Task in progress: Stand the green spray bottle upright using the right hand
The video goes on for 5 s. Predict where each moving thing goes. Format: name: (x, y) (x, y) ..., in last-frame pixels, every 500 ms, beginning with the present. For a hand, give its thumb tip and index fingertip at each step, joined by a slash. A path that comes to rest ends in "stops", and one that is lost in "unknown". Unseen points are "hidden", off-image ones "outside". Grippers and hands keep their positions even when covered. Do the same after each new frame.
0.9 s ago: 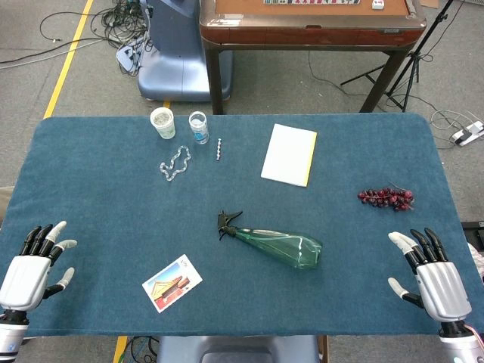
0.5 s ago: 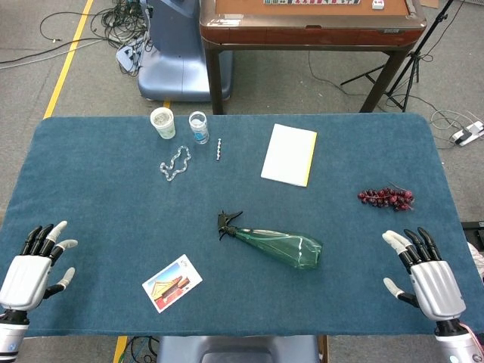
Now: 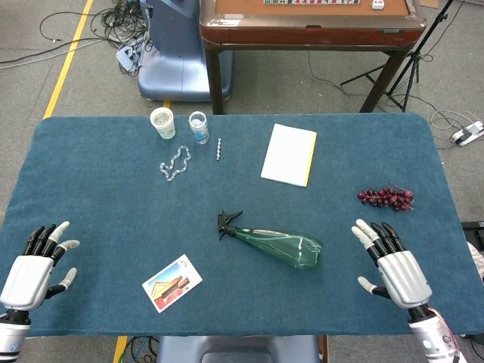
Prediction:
green spray bottle: (277, 244) (276, 244) (275, 242) (274, 233) (275, 227) (275, 225) (275, 225) (275, 223) (273, 220) (277, 212) (278, 212)
left robot hand: (74, 270)/(78, 243) (73, 271)/(77, 244) (72, 272)/(76, 245) (71, 272)/(75, 246) (69, 272)/(72, 245) (64, 273)/(66, 245) (62, 274)/(64, 246) (60, 274)/(62, 246) (59, 274)/(60, 248) (62, 275)/(65, 248) (64, 275)/(66, 248)
right robot hand: (360, 279)/(353, 228) (316, 275)/(302, 226) (297, 269)/(279, 223) (301, 251)/(285, 205) (293, 249)/(272, 204) (275, 251)/(253, 215) (262, 249)/(242, 220) (255, 243)/(238, 220) (251, 238)/(237, 216) (257, 223)/(248, 202) (266, 219)/(259, 196)

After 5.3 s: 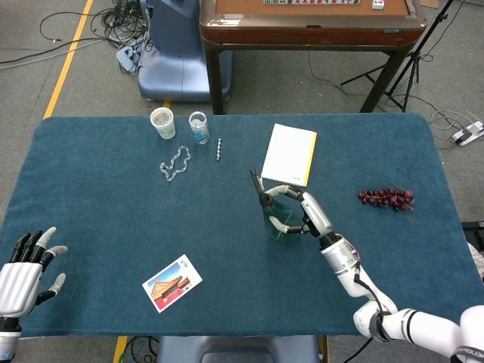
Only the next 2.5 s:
green spray bottle: (278, 214) (281, 218) (288, 222) (291, 218) (298, 216) (296, 216)
right robot hand: (271, 219)/(265, 194) (275, 229)/(272, 200) (291, 231)/(295, 208) (296, 229)/(298, 198) (307, 237)/(305, 191) (330, 243)/(327, 191)

